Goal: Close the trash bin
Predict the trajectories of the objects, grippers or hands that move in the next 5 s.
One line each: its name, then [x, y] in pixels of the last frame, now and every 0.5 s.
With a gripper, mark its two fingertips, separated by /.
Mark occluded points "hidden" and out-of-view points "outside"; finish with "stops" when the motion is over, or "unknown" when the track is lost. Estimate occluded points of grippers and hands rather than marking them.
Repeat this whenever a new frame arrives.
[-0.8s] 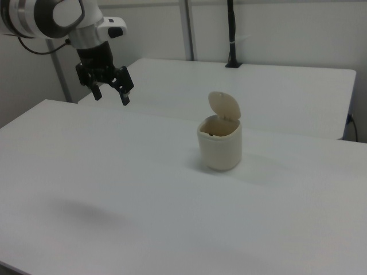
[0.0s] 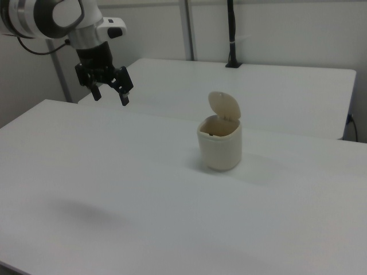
gripper: [126, 104]/[101, 100] [126, 104]/[101, 100] [132, 105]/[106, 102] [155, 100]/[137, 98] [175, 87]/[175, 86] [199, 76]/[199, 76] [213, 77]/[213, 77] [222, 82]/[222, 82] [227, 86]/[227, 85] [227, 87]/[227, 87] [227, 90]/[227, 90]

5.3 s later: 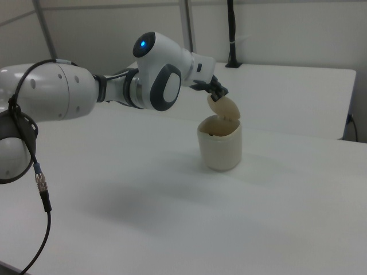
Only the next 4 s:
cream trash bin lid: [224, 108] [222, 116] [221, 120] [220, 123] stops
gripper: [226, 93]/[226, 93] [217, 109]/[217, 109] [216, 119]/[216, 119] [216, 127]/[216, 127] [215, 129]/[215, 128] [208, 124]/[208, 124] [163, 104]/[160, 100] [120, 103]/[105, 93] [122, 107]/[100, 100]

